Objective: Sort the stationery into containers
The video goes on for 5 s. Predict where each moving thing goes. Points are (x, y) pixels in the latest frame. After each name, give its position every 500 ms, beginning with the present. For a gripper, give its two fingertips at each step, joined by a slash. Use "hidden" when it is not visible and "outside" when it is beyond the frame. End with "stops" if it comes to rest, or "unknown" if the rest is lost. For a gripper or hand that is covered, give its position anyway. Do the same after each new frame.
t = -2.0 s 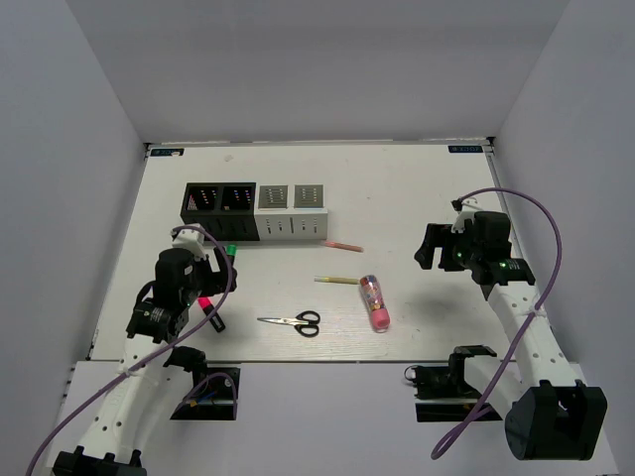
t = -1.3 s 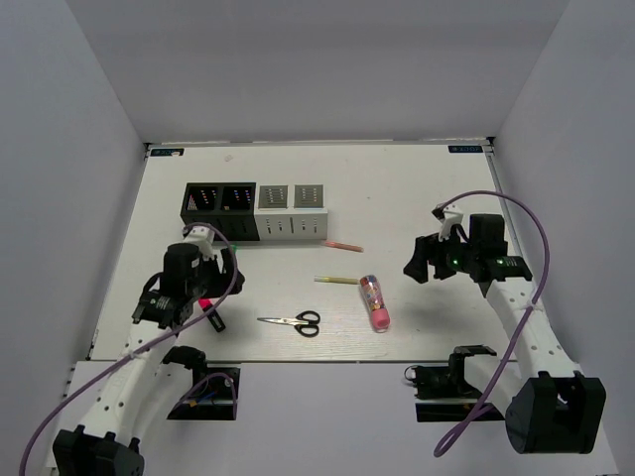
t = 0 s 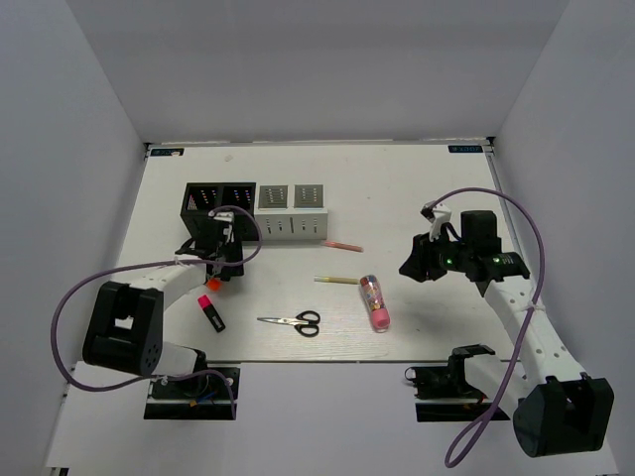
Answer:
green highlighter: (230, 262) (230, 262) (234, 278) (235, 283) (240, 282) (236, 290) (237, 249) hidden hidden hidden hidden
robot's left gripper: (220, 270)/(239, 269) (226, 264)/(234, 264) (230, 280)/(238, 279) (224, 285)/(244, 282) (235, 279)/(244, 277) (233, 285)/(241, 284) (231, 236)/(241, 234) (196, 188)/(206, 187) (189, 180)/(199, 179) (192, 181)/(202, 180) (198, 186)/(198, 186)

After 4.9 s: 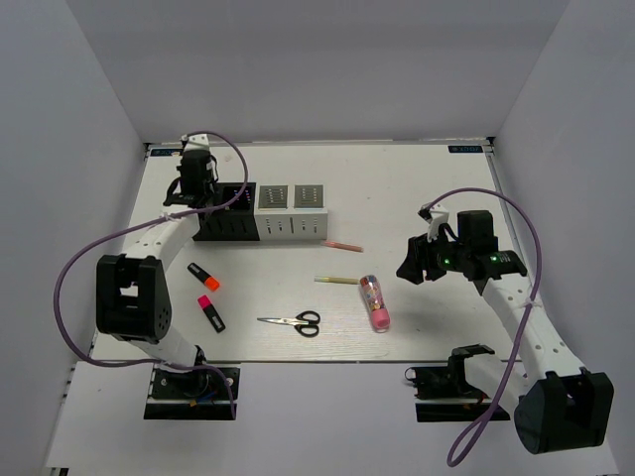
orange highlighter: (203, 277) (203, 277) hidden (203, 277) (203, 277) (203, 277) (202, 277) (199, 262) (202, 184) hidden hidden
robot's left gripper: (196, 184)/(200, 184) (194, 273)/(212, 260) (200, 305)/(214, 290) (192, 290)/(205, 275) (193, 280)/(206, 266) (192, 287)/(205, 274) (196, 281)/(201, 275) (194, 265)/(200, 258) (195, 178)/(204, 174) (193, 165)/(202, 163) (192, 177)/(201, 175)

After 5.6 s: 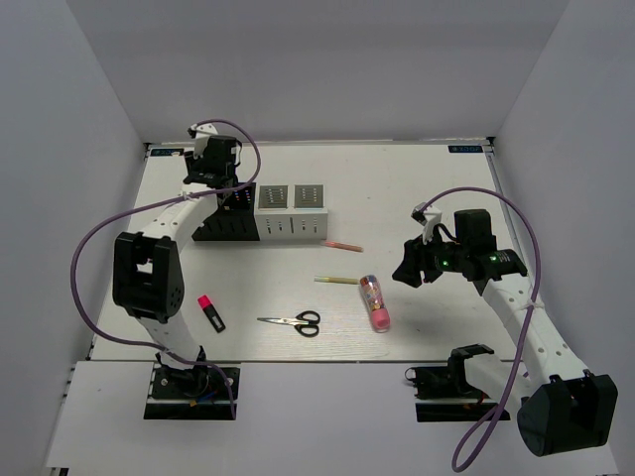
robot's left gripper: (191, 181)/(200, 179) (195, 184)/(200, 183) (192, 257)/(215, 246) (207, 328)/(226, 317) (203, 325)/(218, 316) (208, 319)/(217, 314) (204, 324)/(218, 316) (210, 321)/(218, 316) (215, 316)/(224, 310) (217, 311)/(225, 306) (211, 214)/(219, 210)

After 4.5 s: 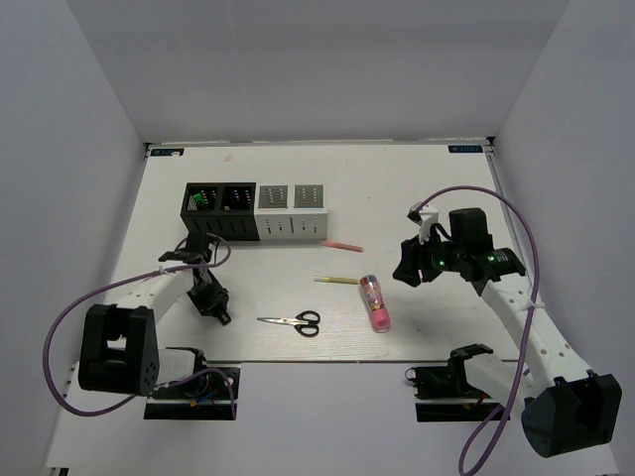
pink highlighter: (216, 308) hidden hidden hidden hidden (204, 204) stops
clear tube with pink cap: (375, 303) (375, 303) (375, 303) (375, 303) (375, 303) (375, 303) (375, 303) (375, 303) (378, 301) (378, 293) (349, 238)
robot's left gripper: (216, 314)/(224, 309) (214, 226)/(223, 222) (196, 181)/(205, 179) (196, 188)/(204, 186) (194, 186)/(208, 183) (229, 250)/(253, 249) (230, 290)/(252, 292) (230, 290)/(252, 292) (229, 289)/(251, 292) (228, 289)/(251, 291) (222, 285)/(245, 286)
robot's right gripper: (394, 274)/(406, 265) (398, 270)/(398, 270) (396, 272)/(400, 269) (396, 271)/(400, 268) (394, 273)/(403, 266) (392, 280)/(405, 269) (375, 290)/(389, 277) (366, 292)/(385, 279) (363, 299)/(381, 287) (367, 298)/(381, 288) (338, 226)/(350, 212)

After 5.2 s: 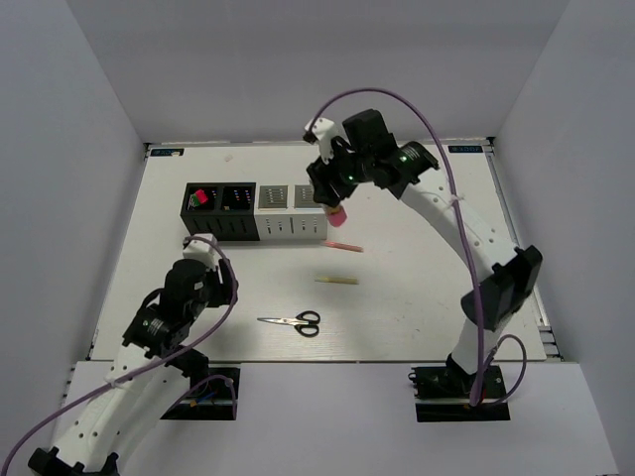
clear tube with pink cap: (328, 200) (274, 176) (237, 176) (235, 187) (238, 198) stops
robot's left gripper: (212, 281)/(236, 281) (192, 276)/(217, 273) (191, 276)/(216, 272) (190, 276)/(216, 272) (192, 276)/(215, 272) (226, 284)/(229, 284) (295, 284)/(302, 285) (301, 301)/(310, 306) (305, 307)/(315, 314) (304, 307)/(312, 314) (305, 308)/(305, 308)
robot's right gripper: (315, 199)/(326, 185) (263, 170)/(272, 157) (227, 173)/(235, 160) (225, 182)/(232, 168) (230, 192)/(239, 175) (267, 183)/(280, 162) (376, 291)/(376, 291) (382, 284)/(383, 282) (381, 283)/(384, 280) (381, 283)/(384, 279) (377, 288)/(389, 273)

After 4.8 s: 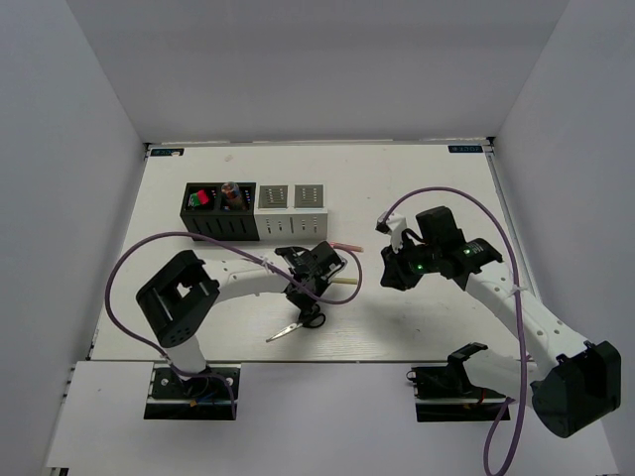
black-handled scissors: (299, 324) (294, 287) (276, 184) (279, 174) (269, 162) (268, 182) (276, 198) (281, 205) stops
robot's left gripper: (306, 309)/(306, 309) (301, 266)/(301, 266) (265, 166)/(265, 166) (269, 160)/(269, 160) (256, 148)/(256, 148) (259, 170)/(259, 170) (260, 179)/(272, 174) (267, 183)/(284, 183) (250, 296)/(253, 297) (245, 298)/(258, 302) (245, 299)/(258, 303)
robot's right gripper: (381, 282)/(385, 279) (380, 284)/(385, 278) (380, 284)/(380, 284) (376, 290)/(383, 280) (376, 291)/(383, 281) (375, 293)/(384, 279) (374, 294)/(385, 279) (379, 286)/(380, 283) (360, 263)/(360, 250) (355, 249)/(356, 234) (351, 245)/(351, 231)

